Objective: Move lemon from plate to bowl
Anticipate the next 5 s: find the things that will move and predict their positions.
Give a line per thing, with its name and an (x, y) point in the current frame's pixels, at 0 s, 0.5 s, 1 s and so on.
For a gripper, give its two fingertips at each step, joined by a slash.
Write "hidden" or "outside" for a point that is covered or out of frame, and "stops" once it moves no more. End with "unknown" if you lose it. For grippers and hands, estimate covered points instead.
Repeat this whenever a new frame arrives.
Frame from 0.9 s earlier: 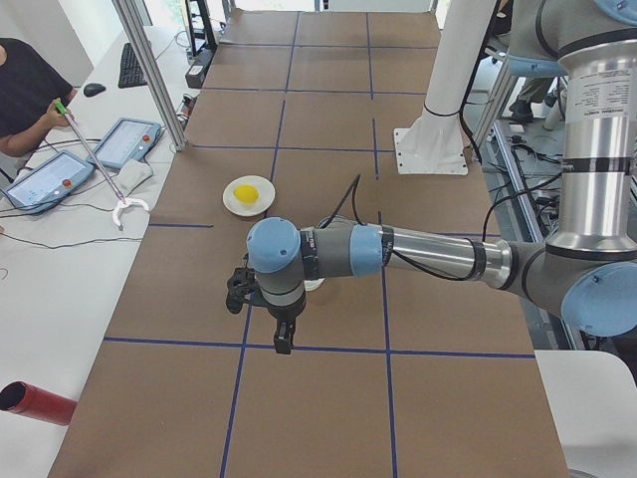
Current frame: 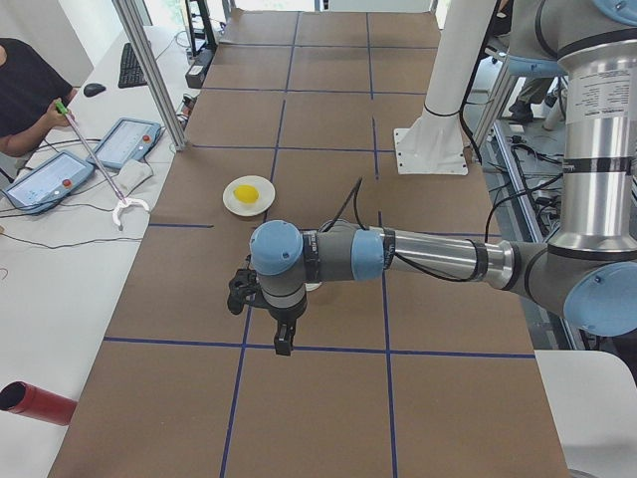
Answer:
yellow lemon: (246, 194) (246, 194) (246, 194) (246, 194) (246, 194) (246, 194) (246, 194) (245, 193) (247, 196) (275, 231) (304, 266)
robot's left gripper: (287, 348)/(295, 310) (271, 281)/(280, 251) (259, 213)/(265, 189) (240, 200)/(246, 179) (239, 196)/(245, 178) (238, 200)/(244, 181) (244, 203)/(251, 185) (242, 202)/(246, 189) (244, 202)/(248, 188) (279, 243)/(284, 228) (300, 277)/(305, 260)

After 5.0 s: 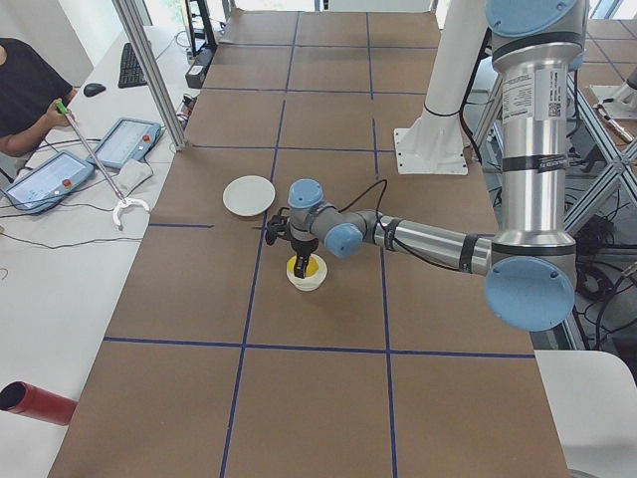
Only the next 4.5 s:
robot's left gripper: (300, 277)/(305, 260) (303, 278)/(308, 262) (304, 278)/(309, 262) (303, 280)/(311, 257) (303, 272)/(311, 248) (277, 289)/(289, 262) (251, 321)/(264, 288) (250, 332)/(262, 297) (255, 346)/(267, 309) (255, 344)/(267, 307)

